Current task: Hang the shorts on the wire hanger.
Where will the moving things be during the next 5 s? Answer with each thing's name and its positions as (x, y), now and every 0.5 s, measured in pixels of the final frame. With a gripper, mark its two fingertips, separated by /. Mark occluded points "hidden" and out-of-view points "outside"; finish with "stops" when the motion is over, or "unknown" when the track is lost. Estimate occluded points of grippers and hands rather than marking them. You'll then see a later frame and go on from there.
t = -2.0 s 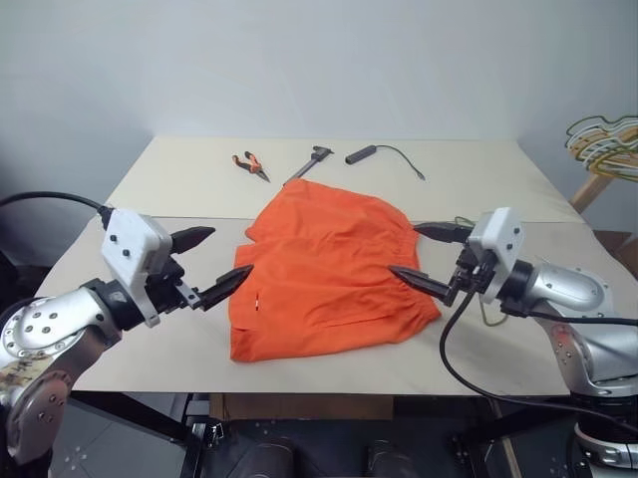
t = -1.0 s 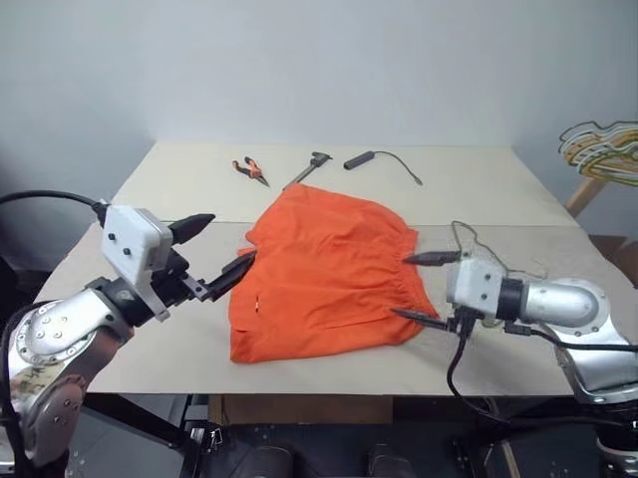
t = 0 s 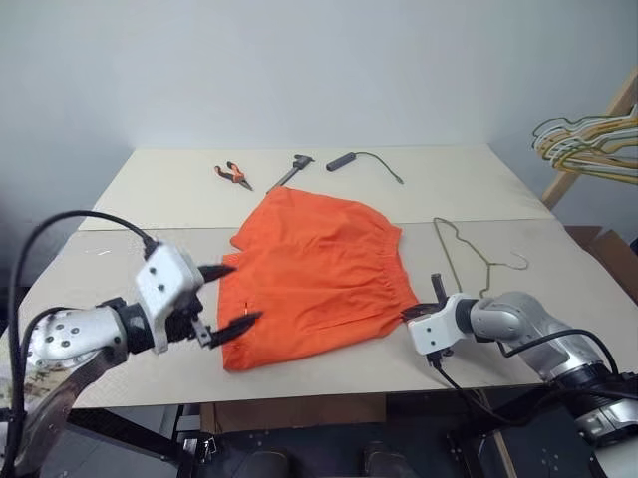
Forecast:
orange shorts: (310, 280) (303, 280) (301, 280) (300, 280) (297, 281) (300, 280) (298, 294) (295, 311) (293, 323) (290, 328) (287, 331)
left gripper: (237, 269)/(263, 314) (226, 333)/(239, 363) (229, 350)/(233, 358) (230, 350)/(234, 354) (225, 348)/(221, 370) (227, 340)/(228, 361) (222, 367)/(224, 380) (215, 399)/(217, 409) (214, 399)/(218, 413) (229, 305)/(243, 346) (254, 244)/(277, 291)
right gripper: (401, 313)/(402, 319) (392, 309)/(394, 315) (389, 307)/(391, 313) (388, 309)/(390, 315) (385, 314)/(388, 320) (385, 315)/(387, 320) (389, 329)/(391, 335) (394, 347)/(397, 353) (405, 344)/(404, 355) (445, 278)/(427, 306) (467, 264)/(449, 283)

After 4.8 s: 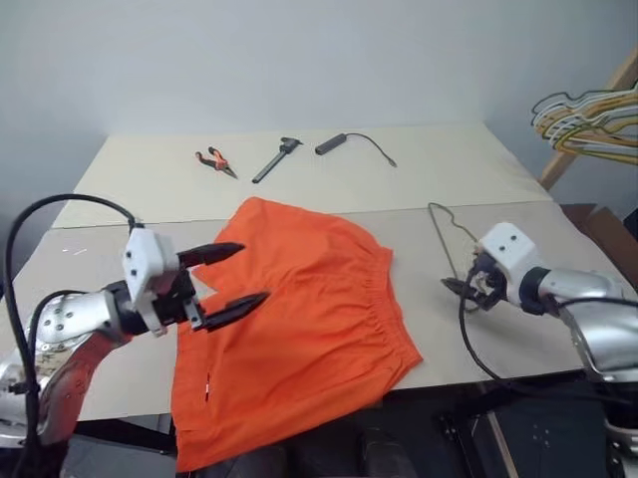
orange shorts: (288, 331) (285, 332) (281, 334) (276, 336) (270, 338) stops
olive green wire hanger: (470, 254) (466, 255) (460, 245) (406, 225) (362, 217) (348, 219) (342, 211) (343, 216) (340, 225) stops
left gripper: (246, 246)/(270, 293) (265, 241)/(287, 289) (273, 240)/(293, 289) (259, 212)/(281, 255) (258, 214)/(277, 252) (273, 248)/(282, 286) (280, 259)/(283, 275) (280, 265)/(282, 270) (276, 268)/(278, 273) stops
right gripper: (465, 256)/(441, 281) (470, 275)/(461, 287) (470, 280)/(468, 285) (453, 241)/(451, 246) (433, 213)/(432, 219) (420, 209)/(419, 215) (417, 202)/(415, 208) (418, 201)/(409, 222) (428, 211)/(415, 252) (413, 224)/(406, 268) (392, 238)/(389, 261)

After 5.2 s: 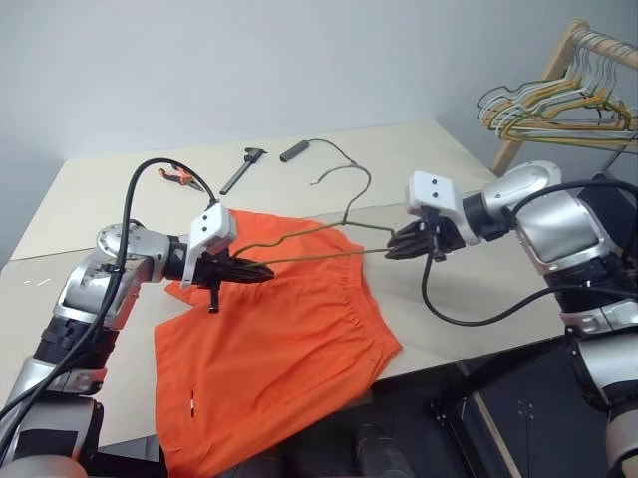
orange shorts: (268, 341) (269, 340) (273, 337) (275, 336) (279, 334) (280, 332) (282, 331) (283, 330) (290, 325) (295, 318) (283, 304)
olive green wire hanger: (340, 230) (351, 225) (408, 239) (445, 287) (456, 296) (466, 306) (446, 295) (421, 276) (413, 262) (398, 243) (342, 211)
left gripper: (273, 271)/(275, 276) (267, 263)/(269, 277) (257, 242)/(262, 282) (285, 250)/(291, 299) (284, 260)/(289, 311) (281, 264)/(286, 316) (279, 267)/(284, 319) (278, 268)/(281, 320) (276, 267)/(280, 320) (270, 253)/(274, 308) (244, 188)/(246, 248)
right gripper: (387, 244)/(384, 256) (397, 265)/(395, 270) (442, 299)/(441, 304) (460, 352)/(460, 356) (472, 363)/(472, 368) (486, 377)/(486, 382) (464, 361)/(464, 365) (435, 334)/(435, 338) (423, 317)/(423, 321) (413, 294)/(413, 299) (384, 259)/(383, 265)

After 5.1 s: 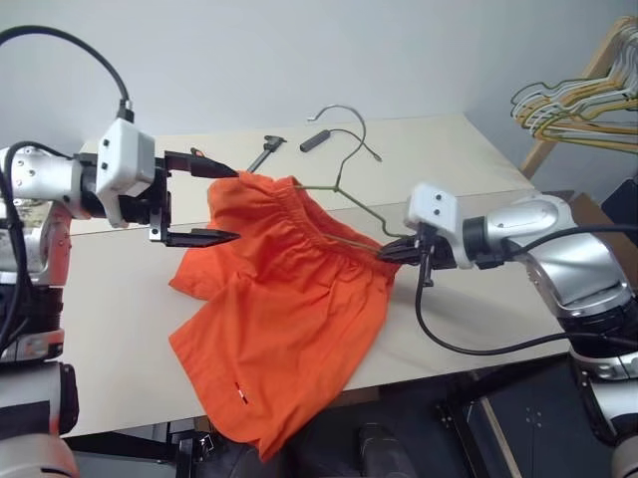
orange shorts: (281, 302) (272, 314) (265, 322) (264, 328) (263, 328) (260, 326) (261, 326) (267, 329) (275, 330) (278, 331) (280, 334)
olive green wire hanger: (331, 204) (319, 220) (313, 229) (313, 235) (304, 228) (289, 216) (286, 219) (279, 229) (275, 242) (275, 244) (279, 260)
left gripper: (239, 175)/(240, 236) (245, 206)/(244, 245) (249, 234)/(250, 249) (251, 251)/(254, 256) (242, 254)/(245, 260) (229, 251)/(232, 257) (229, 254)/(232, 259) (225, 259)/(228, 264) (223, 264)/(226, 268) (222, 265)/(225, 269) (224, 275)/(227, 279)
right gripper: (378, 252)/(377, 258) (374, 262)/(372, 267) (374, 266)/(372, 273) (381, 263)/(376, 281) (390, 264)/(376, 290) (382, 272)/(365, 290) (351, 272)/(349, 276) (368, 276)/(367, 281) (379, 277)/(378, 282) (381, 278)/(380, 283) (376, 274)/(370, 291)

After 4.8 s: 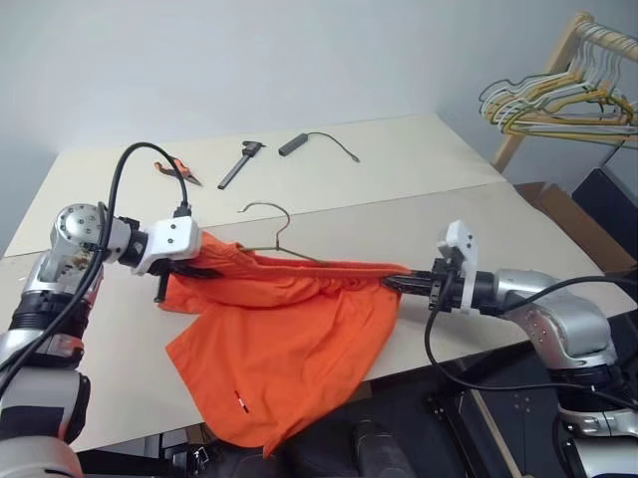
orange shorts: (281, 333) (279, 336) (276, 337) (272, 338) (269, 339) (269, 338) (269, 338) (270, 339) (275, 338) (281, 334) (288, 331)
olive green wire hanger: (275, 257) (285, 265) (285, 264) (286, 263) (284, 266) (288, 267) (296, 264) (305, 273) (309, 278) (316, 271) (322, 265)
left gripper: (219, 272)/(222, 276) (230, 279)/(233, 283) (230, 278)/(233, 282) (230, 278)/(233, 281) (228, 278)/(231, 281) (215, 258)/(216, 279) (190, 245)/(196, 269) (186, 240)/(188, 257) (184, 240)/(188, 257) (190, 248)/(194, 260) (195, 255)/(201, 262)
right gripper: (383, 278)/(382, 283) (365, 268)/(352, 303) (333, 263)/(324, 287) (301, 257)/(296, 271) (275, 256)/(273, 262) (278, 256)/(276, 262) (284, 254)/(282, 259) (291, 262)/(290, 267) (298, 265)/(297, 270) (304, 259)/(303, 264) (310, 253)/(309, 258)

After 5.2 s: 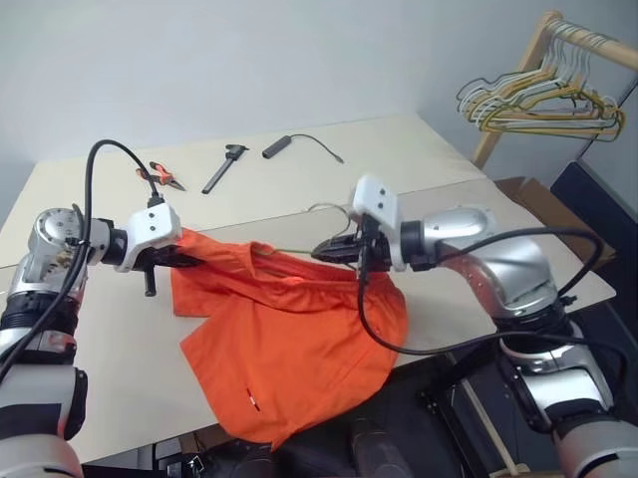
orange shorts: (291, 330) (304, 323) (308, 324) (319, 314) (320, 312) (314, 311) (311, 309) (307, 307) (330, 301) (369, 291) (409, 281)
olive green wire hanger: (325, 262) (332, 250) (327, 252) (339, 237) (334, 234) (321, 231) (315, 227) (310, 224) (350, 219) (419, 211) (488, 204)
left gripper: (197, 258)/(203, 263) (200, 242)/(208, 267) (276, 226)/(268, 270) (274, 236)/(277, 262) (271, 251)/(275, 256) (262, 253)/(266, 257) (257, 254)/(261, 258) (252, 255)/(256, 259) (263, 224)/(273, 233) (283, 172)/(303, 190) (303, 119)/(333, 147)
right gripper: (312, 251)/(311, 256) (319, 238)/(317, 243) (315, 239)/(313, 244) (324, 225)/(322, 230) (327, 221)/(324, 231) (334, 223)/(330, 238) (351, 234)/(347, 244) (367, 245)/(364, 251) (399, 252)/(398, 258) (447, 260)/(447, 266) (494, 267)/(496, 274)

